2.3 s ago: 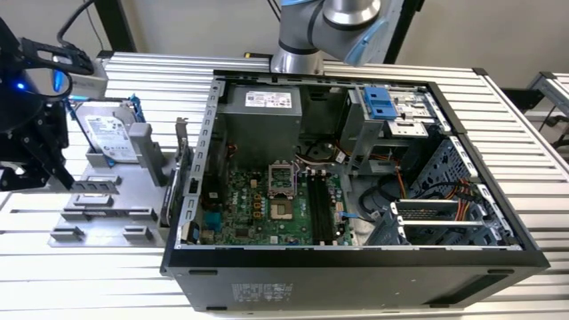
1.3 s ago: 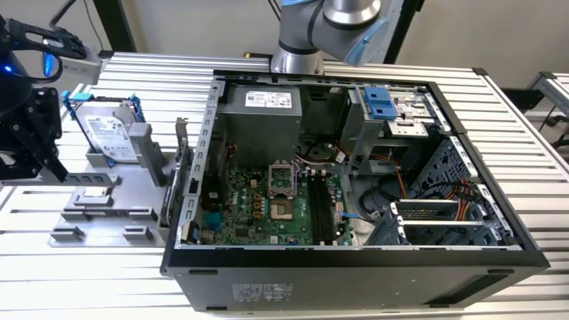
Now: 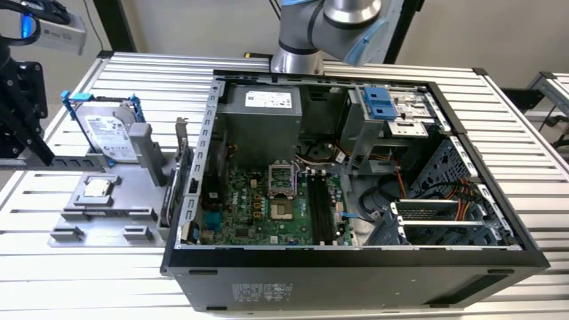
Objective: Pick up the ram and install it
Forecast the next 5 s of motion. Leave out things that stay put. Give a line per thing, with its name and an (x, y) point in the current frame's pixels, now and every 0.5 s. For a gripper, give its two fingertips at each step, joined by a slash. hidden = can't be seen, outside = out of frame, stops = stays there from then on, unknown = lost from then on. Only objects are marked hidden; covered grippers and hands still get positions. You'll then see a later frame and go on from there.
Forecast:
RAM stick: (39, 164) (31, 156) (28, 153) (27, 153) (38, 153) (50, 153) (63, 153) (77, 153) (91, 154) (106, 154) (118, 154)
gripper: (44, 161)/(44, 161) (38, 154)/(38, 154) (35, 149)/(35, 149) (35, 149)/(35, 149) (43, 149)/(43, 149) (56, 150)/(56, 150) (69, 150)/(69, 150) (82, 150)/(82, 150) (96, 150)/(96, 150) (111, 150)/(111, 150) (124, 150)/(124, 150)

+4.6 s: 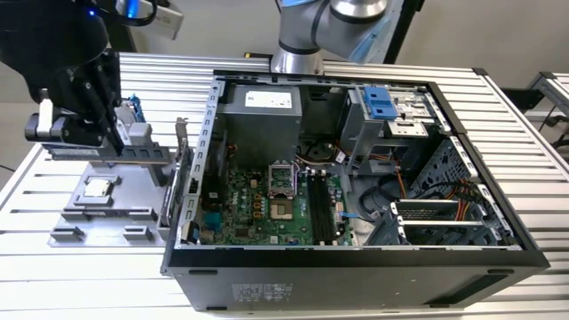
RAM stick: (108, 154) (121, 154) (134, 154) (146, 154) (159, 154) (170, 154) (183, 154) (196, 154) (209, 154) (221, 154) (232, 154)
gripper: (113, 150)/(113, 150) (126, 150)/(126, 150) (140, 150)/(140, 150) (153, 150)/(153, 150) (165, 151)/(165, 151) (177, 151)/(177, 151) (189, 151)/(189, 151) (202, 151)/(202, 151) (215, 151)/(215, 151) (227, 151)/(227, 151) (238, 151)/(238, 151)

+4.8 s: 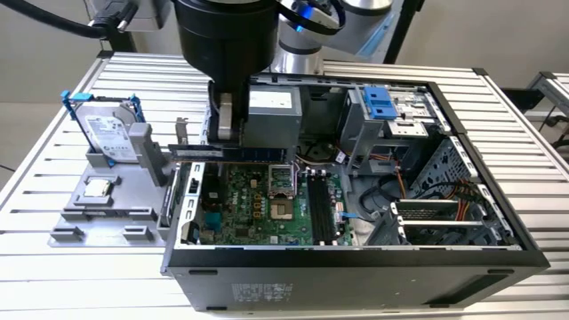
RAM stick: (228, 154) (238, 154) (248, 154) (258, 154) (268, 154) (278, 154) (288, 154) (298, 155) (309, 155) (320, 155) (331, 155)
gripper: (233, 151)/(233, 151) (244, 151)/(244, 151) (254, 151)/(254, 151) (264, 152)/(264, 152) (274, 152)/(274, 152) (283, 152)/(283, 152) (293, 152)/(293, 152) (303, 152)/(303, 152) (315, 152)/(315, 152) (325, 152)/(325, 152) (337, 152)/(337, 152)

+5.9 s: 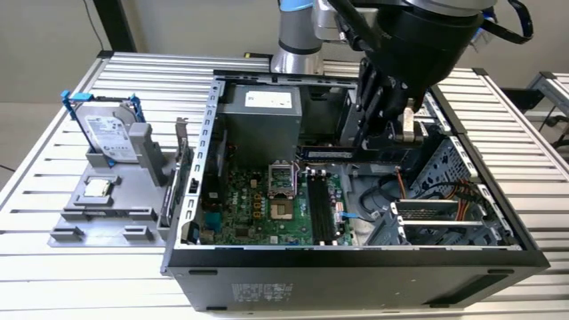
RAM stick: (351, 155) (362, 154) (370, 152) (373, 150) (375, 146) (374, 141) (373, 135) (373, 133) (373, 131) stops
gripper: (359, 152)/(359, 152) (369, 152)/(369, 152) (376, 149)/(376, 149) (379, 147)/(379, 147) (380, 145)/(380, 145) (379, 141)/(379, 141) (377, 133)/(377, 133) (377, 128)/(377, 128) stops

